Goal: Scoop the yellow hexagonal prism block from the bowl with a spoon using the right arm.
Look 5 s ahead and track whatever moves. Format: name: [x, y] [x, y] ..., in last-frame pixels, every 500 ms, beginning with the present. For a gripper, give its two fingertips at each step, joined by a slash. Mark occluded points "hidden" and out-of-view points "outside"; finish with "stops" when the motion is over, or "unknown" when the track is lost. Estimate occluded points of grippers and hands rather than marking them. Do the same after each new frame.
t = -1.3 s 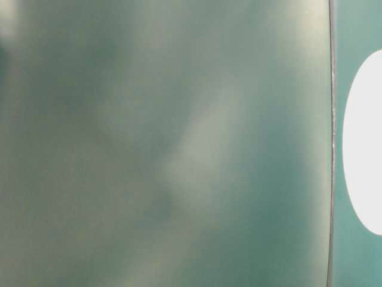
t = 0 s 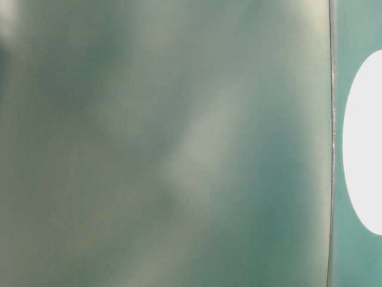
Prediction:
red plastic spoon: hidden [361, 21] [341, 33] [345, 51] [355, 64] [368, 59] [371, 66] [375, 95] [375, 124] [372, 131] [369, 126]
yellow hexagonal block: hidden hidden hidden hidden hidden hidden hidden hidden hidden [378, 180] [376, 170]
robot's right gripper: outside outside outside/[307, 5] [314, 20]/[310, 32] [357, 55]/[346, 65] [369, 59]/[357, 67] [379, 66]/[367, 71] outside/[372, 103] [368, 128]/[355, 124] [370, 126]/[356, 122] [358, 113]/[345, 108]

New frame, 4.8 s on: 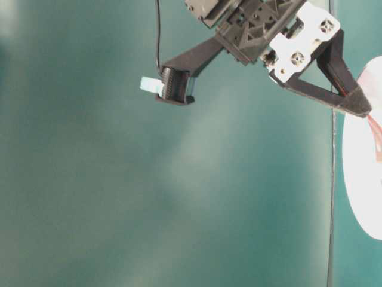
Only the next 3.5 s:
red plastic spoon: [372, 124] [364, 131] [340, 137] [294, 134] [248, 132] [239, 132] stops
yellow hexagonal block: [379, 171] [369, 172] [342, 172] [292, 168] [243, 163] [234, 162] stops
robot's right gripper: [365, 117]/[351, 112] [355, 113]/[342, 109] [326, 111]/[317, 107] [246, 105]/[246, 103] [215, 95]/[220, 95] stops

